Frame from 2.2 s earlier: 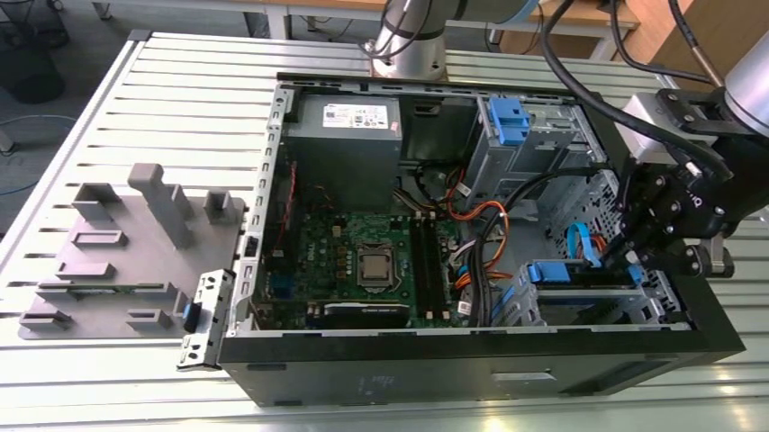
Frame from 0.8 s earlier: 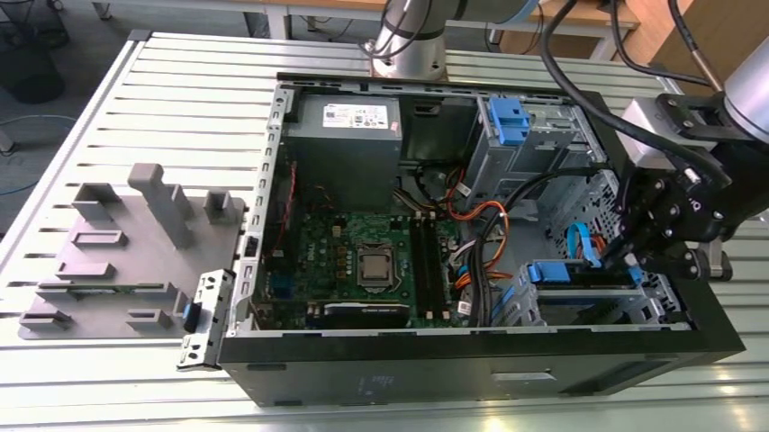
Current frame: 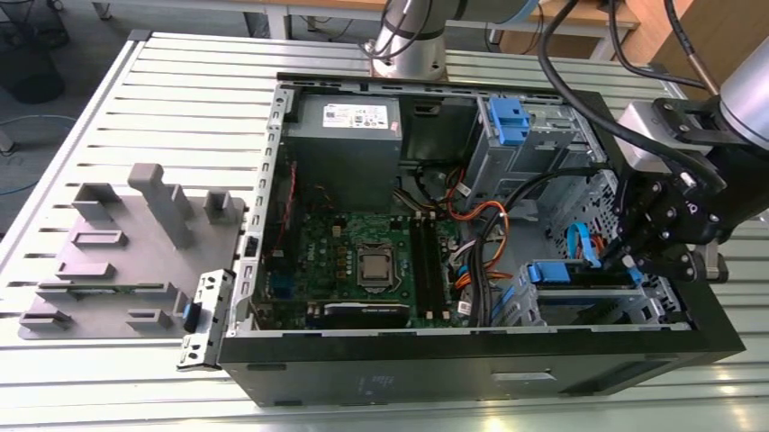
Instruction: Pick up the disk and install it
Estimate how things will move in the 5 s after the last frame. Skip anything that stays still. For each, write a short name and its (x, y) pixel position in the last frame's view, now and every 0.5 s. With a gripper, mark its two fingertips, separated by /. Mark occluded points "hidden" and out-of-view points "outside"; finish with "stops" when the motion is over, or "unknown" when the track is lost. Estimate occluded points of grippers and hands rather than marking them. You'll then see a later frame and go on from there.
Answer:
gripper: (609, 260)/(612, 266) (608, 261)/(610, 267) (608, 261)/(610, 268) (607, 262)/(610, 268) (606, 262)/(609, 269) (606, 259)/(611, 272) (611, 254)/(616, 267) (619, 247)/(624, 260) (625, 240)/(631, 254) (626, 240)/(632, 253) (619, 240)/(625, 253)

